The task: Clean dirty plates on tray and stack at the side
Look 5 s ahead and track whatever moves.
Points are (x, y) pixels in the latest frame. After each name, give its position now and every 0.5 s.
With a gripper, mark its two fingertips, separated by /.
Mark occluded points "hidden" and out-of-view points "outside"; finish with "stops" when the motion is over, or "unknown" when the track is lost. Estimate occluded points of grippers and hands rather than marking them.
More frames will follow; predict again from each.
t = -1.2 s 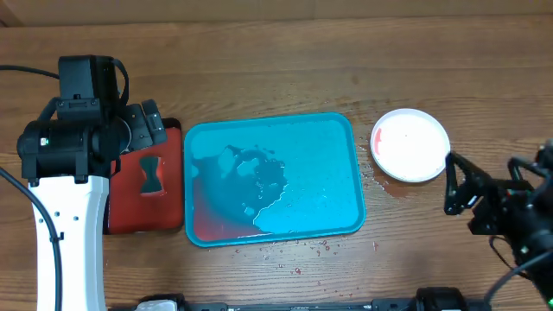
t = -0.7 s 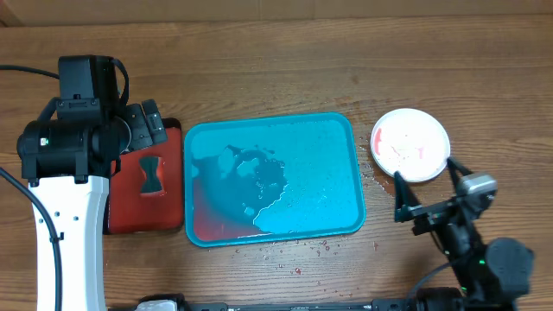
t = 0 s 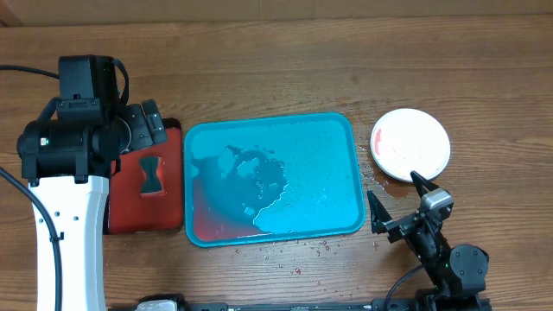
robot's left gripper: (98, 139)/(151, 122) (98, 139)/(151, 122) (97, 139)/(150, 122) (59, 159)/(120, 136) (124, 167)/(178, 165) (145, 182)/(193, 182) stops

